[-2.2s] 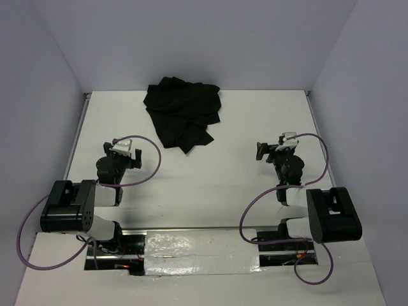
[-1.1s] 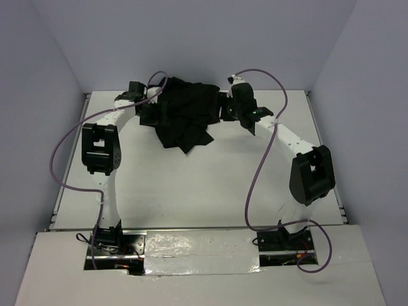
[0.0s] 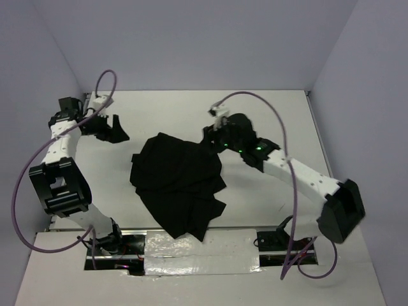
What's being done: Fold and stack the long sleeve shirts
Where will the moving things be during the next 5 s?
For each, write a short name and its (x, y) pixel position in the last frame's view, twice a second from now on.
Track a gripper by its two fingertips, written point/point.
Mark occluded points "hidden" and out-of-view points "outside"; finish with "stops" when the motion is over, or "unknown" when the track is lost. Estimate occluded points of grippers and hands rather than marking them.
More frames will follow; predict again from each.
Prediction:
black long sleeve shirt: (178, 182) (177, 182) (176, 182) (192, 157) (200, 165) (201, 164) (202, 164) (193, 130) (184, 119) (177, 146) (175, 157)
robot's left gripper: (119, 133)/(131, 138) (120, 154)/(134, 154) (114, 152)/(130, 151) (95, 117)/(114, 118) (130, 136)/(145, 143) (152, 167)/(162, 179) (167, 175)/(167, 175) (147, 109)/(147, 109) (121, 67)/(121, 67) (107, 138)/(119, 139) (145, 150)/(152, 157)
robot's right gripper: (199, 144)/(210, 138) (152, 194)/(159, 177) (150, 169)/(150, 169) (234, 112)/(254, 111) (253, 128)/(269, 132) (248, 136)/(263, 142) (256, 143)/(256, 143) (260, 94)/(260, 94) (279, 79)/(279, 79) (261, 164)/(261, 164) (262, 164)/(262, 164)

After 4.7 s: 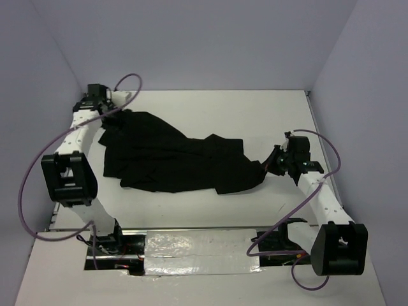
black long sleeve shirt: (175, 157) (175, 157) (175, 157) (182, 138) (189, 79) (185, 102) (188, 139) (190, 134) (193, 133) stops
robot's left gripper: (116, 129)/(129, 133) (143, 165)/(152, 173) (149, 166)/(152, 169) (147, 134)/(147, 134) (98, 28)/(98, 28) (89, 64)/(89, 64) (107, 144)/(107, 144) (109, 88)/(109, 88) (135, 95)/(145, 97) (139, 121)/(147, 133) (153, 135)/(158, 151)
robot's right gripper: (260, 166)/(260, 166) (262, 164)/(262, 164) (262, 166)/(262, 166) (262, 148)/(262, 148) (290, 22)/(290, 22) (277, 103)/(277, 103) (264, 176)/(264, 176) (276, 144)/(276, 144) (273, 149)/(281, 157) (278, 146)/(289, 155) (269, 159)/(279, 169)

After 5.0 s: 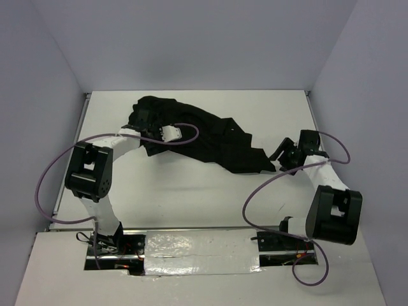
black long sleeve shirt: (196, 135) (196, 135) (194, 137) (189, 144) (185, 157) (185, 154) (186, 151) (186, 148) (189, 77) (198, 99) (192, 125)
robot's left gripper: (152, 135)/(157, 151) (154, 143)/(154, 143) (138, 132)/(138, 132) (132, 162)/(133, 163) (114, 170)/(120, 178) (101, 182)/(113, 179) (121, 181)/(122, 181) (120, 158)/(120, 158) (113, 29)/(113, 29) (131, 100)/(131, 100) (113, 173)/(128, 175)
robot's right gripper: (269, 159)/(280, 168) (270, 166)/(270, 166) (274, 153)/(274, 153) (262, 162)/(262, 162) (262, 163)/(263, 164) (232, 166)/(248, 166) (232, 166)/(237, 166) (235, 137)/(235, 137) (285, 18)/(285, 18) (262, 108)/(262, 108) (234, 190)/(251, 191)

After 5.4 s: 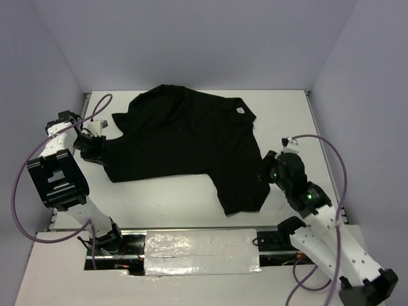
black long sleeve shirt: (188, 143) (188, 143) (188, 143) (187, 146) (187, 152) (185, 154) (185, 154) (185, 154) (184, 154) (181, 115) (185, 77)
robot's left gripper: (103, 164)/(109, 164) (106, 173)/(120, 172) (117, 175)/(117, 175) (110, 170)/(110, 170) (106, 165)/(106, 165) (103, 172)/(103, 172) (104, 173)/(104, 173) (107, 176)/(107, 176) (104, 182)/(104, 182) (109, 114)/(109, 114) outside
robot's right gripper: (253, 166)/(257, 167) (251, 173)/(261, 176) (246, 170)/(248, 170) (255, 171)/(255, 171) (240, 200)/(245, 200) (251, 148)/(260, 152) (250, 165)/(264, 171) (241, 200)/(255, 206) (246, 203)/(246, 203) (236, 119)/(236, 119) outside

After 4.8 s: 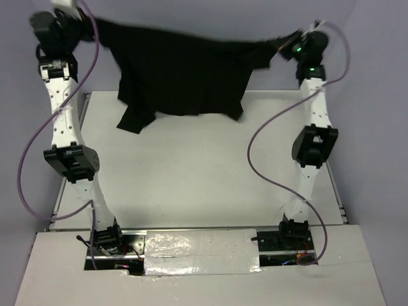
black long sleeve shirt: (180, 73) (190, 80) (192, 118) (190, 146) (189, 150) stops
robot's left gripper: (96, 20)/(96, 20) (107, 27)/(107, 27) (120, 140)/(120, 140) (112, 173)/(112, 173) (104, 173)/(114, 175) (129, 161)/(137, 171) (138, 169)/(141, 173) (135, 167)/(140, 175) (137, 167)/(137, 167) (112, 156)/(113, 156) (79, 151)/(81, 150)
robot's right gripper: (267, 43)/(267, 43) outside (268, 137)/(268, 137) (266, 160)/(266, 160) (263, 173)/(263, 173) stops

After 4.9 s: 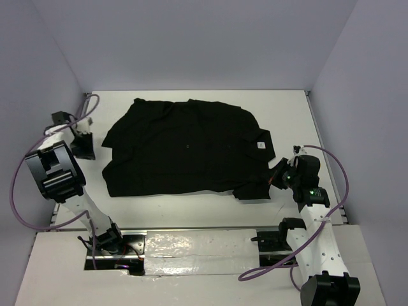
robot's left gripper: (91, 158)/(95, 158) (112, 149)/(122, 154) (122, 161)/(124, 163) (129, 169)/(133, 175) (128, 164)/(133, 174) (127, 169)/(130, 178) (125, 171)/(125, 171) (107, 158)/(107, 158) (102, 154)/(102, 154) (86, 141)/(103, 145) (118, 191)/(121, 206)

